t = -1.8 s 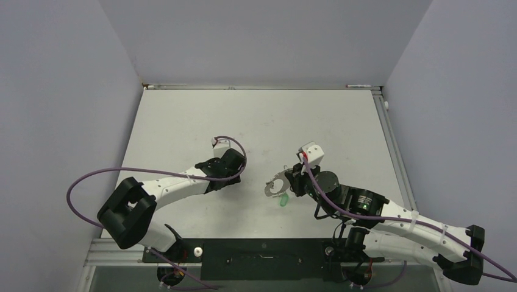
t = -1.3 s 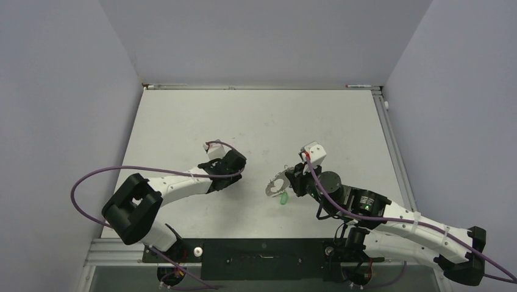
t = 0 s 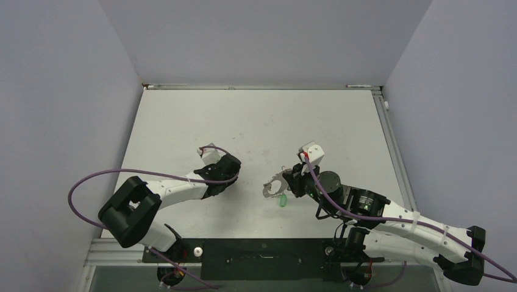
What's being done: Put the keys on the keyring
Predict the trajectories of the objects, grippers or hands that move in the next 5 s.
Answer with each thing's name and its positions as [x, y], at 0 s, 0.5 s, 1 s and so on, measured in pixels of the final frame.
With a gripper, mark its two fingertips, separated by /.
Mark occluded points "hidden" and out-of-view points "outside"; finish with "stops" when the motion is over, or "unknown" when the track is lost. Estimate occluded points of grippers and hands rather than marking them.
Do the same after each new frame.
metal keyring plate: [276, 185] [276, 185] [276, 186] [276, 186] [277, 186] [275, 184] [272, 183] [269, 183] [265, 185] [263, 188] [260, 192]
key with blue tag: hidden hidden hidden hidden hidden hidden [219, 179] [228, 182] [239, 184] [241, 180] [243, 176]
robot's left gripper: [230, 177]/[231, 175] [230, 177]/[230, 177] [230, 176]/[230, 176] [229, 172]/[229, 172] [230, 174]/[230, 174] [222, 165]/[222, 165] [213, 168]/[213, 168] [227, 178]/[227, 178] [241, 182]/[241, 182] [243, 174]/[243, 174] [242, 170]/[242, 170]
robot's right gripper: [284, 174]/[284, 174] [283, 174]/[283, 174] [283, 174]/[283, 174] [283, 174]/[283, 174] [285, 173]/[285, 173] [284, 171]/[284, 171] [281, 170]/[281, 170] [277, 172]/[277, 172] [271, 176]/[271, 176] [268, 178]/[268, 177] [267, 178]/[268, 178]

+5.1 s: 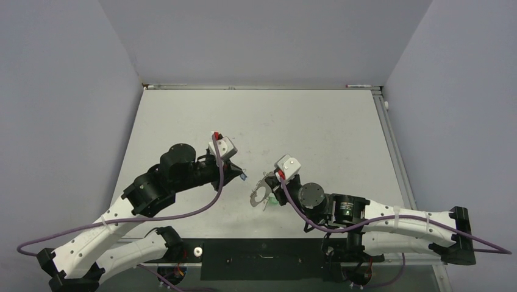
metal keyring plate: [260, 192] [254, 195] [251, 195] [250, 196] [249, 197] [248, 198] [247, 198] [246, 198] [245, 199] stops
key with green tag: [272, 201] [267, 203] [263, 203] [261, 203] [260, 203] [259, 203] [258, 203] stops
key with blue tag: [243, 176] [244, 180] [246, 184] [247, 184] [248, 184] [248, 184] [248, 184] [248, 185] [246, 186] [248, 185] hidden
robot's left gripper: [242, 171]/[242, 171] [243, 175]/[243, 175] [245, 178]/[245, 178] stops
robot's right gripper: [266, 179]/[266, 179] [258, 183]/[258, 183] [255, 182]/[255, 182] [255, 183]/[255, 182] [253, 183]/[253, 183] [253, 183]/[253, 183] [251, 184]/[252, 184] stops

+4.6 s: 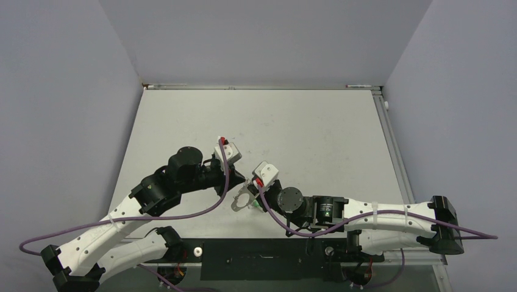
metal keyring plate: [242, 198] [242, 198] [243, 198] [251, 200] [249, 206] [250, 214] [250, 215] [250, 215] [250, 214] [248, 211] [248, 209]
key with green tag: [255, 204] [255, 205] [256, 204] [260, 204] [257, 210] [254, 218] stops
key with blue tag: [248, 185] hidden hidden hidden hidden [254, 208] [253, 206] [253, 206] [251, 206] [248, 204] [247, 202]
robot's left gripper: [245, 179]/[245, 179] [243, 176]/[247, 181] [236, 170]/[245, 184] [233, 166]/[242, 182] [244, 178]/[247, 193] [246, 189]/[247, 199] [247, 193]/[247, 201] [249, 196]/[248, 201] [250, 199]/[249, 201] [248, 200]/[248, 200] [246, 197]/[246, 197]
robot's right gripper: [249, 187]/[249, 187] [249, 187]/[249, 187] [250, 187]/[250, 187] [256, 186]/[256, 186] [255, 192]/[255, 192] [254, 203]/[254, 203] [254, 203]/[254, 203] [253, 203]/[253, 203] [252, 203]/[252, 203] [251, 203]/[251, 202] [255, 201]/[257, 191]

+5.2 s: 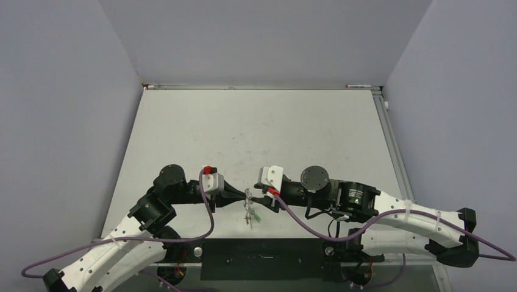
key with green tag: [255, 217] [255, 217] [255, 217] [253, 219] [251, 218] [247, 216] [245, 216] [244, 216] [246, 214] [252, 220] [257, 220]
robot's left gripper: [246, 197]/[246, 197] [246, 198]/[246, 198] [245, 199]/[245, 199] [241, 188]/[242, 199] [240, 187]/[241, 196] [242, 191]/[242, 198] [242, 194]/[242, 195] [241, 189]/[241, 202] [233, 180]/[236, 195] [227, 175]/[232, 193] [227, 175]/[232, 193]
robot's right gripper: [252, 198]/[254, 189] [245, 198]/[245, 195] [244, 198]/[244, 197] [249, 195]/[249, 194] [244, 197]/[244, 196] [244, 193]/[244, 192] [244, 193]/[244, 193] [243, 192]/[243, 191] [243, 190]/[243, 190] [247, 188]/[247, 188] [247, 188]/[247, 187]

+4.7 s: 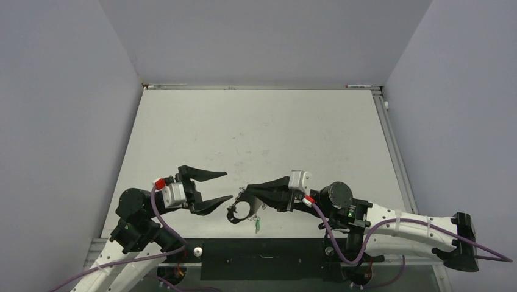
key with green tag: [257, 224] [257, 217] [254, 217] [253, 216] [254, 214] [253, 215] [250, 217] [254, 215] stops
robot's left gripper: [227, 175]/[232, 193] [227, 175]/[231, 193] [227, 175]/[231, 193] [227, 175]/[231, 193] [227, 175]/[232, 193] [227, 175]/[231, 193] [226, 175]/[231, 193] [227, 176]/[231, 193] [229, 186]/[231, 201] [223, 178]/[227, 196] [218, 176]/[223, 192]

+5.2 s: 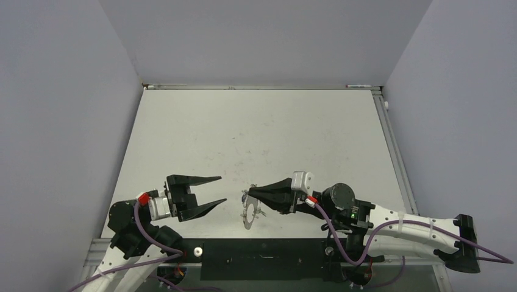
metal keyring plate: [250, 209] [247, 212] [245, 211] [249, 212] [245, 211] [244, 209] [242, 204] stops
key with green tag: [259, 213] [250, 219] [246, 217] [253, 217] [247, 221] [247, 218] [244, 213] [242, 209] [246, 210] stops
robot's left gripper: [221, 180]/[225, 196] [233, 186]/[233, 198] [237, 186]/[237, 195] [240, 187]/[239, 195] [241, 189]/[241, 195] [242, 194]/[242, 194] [241, 189]/[241, 189] [238, 185]/[238, 185] [240, 186]/[240, 186] stops
robot's right gripper: [249, 191]/[249, 191] [249, 192]/[249, 192] [247, 194]/[247, 194] [245, 195]/[245, 195] [244, 195]/[244, 195] [243, 195]/[243, 195] [256, 190]/[261, 173] [246, 192]/[255, 173] [243, 200]/[250, 179] [244, 194]/[251, 176] [244, 193]/[248, 176]

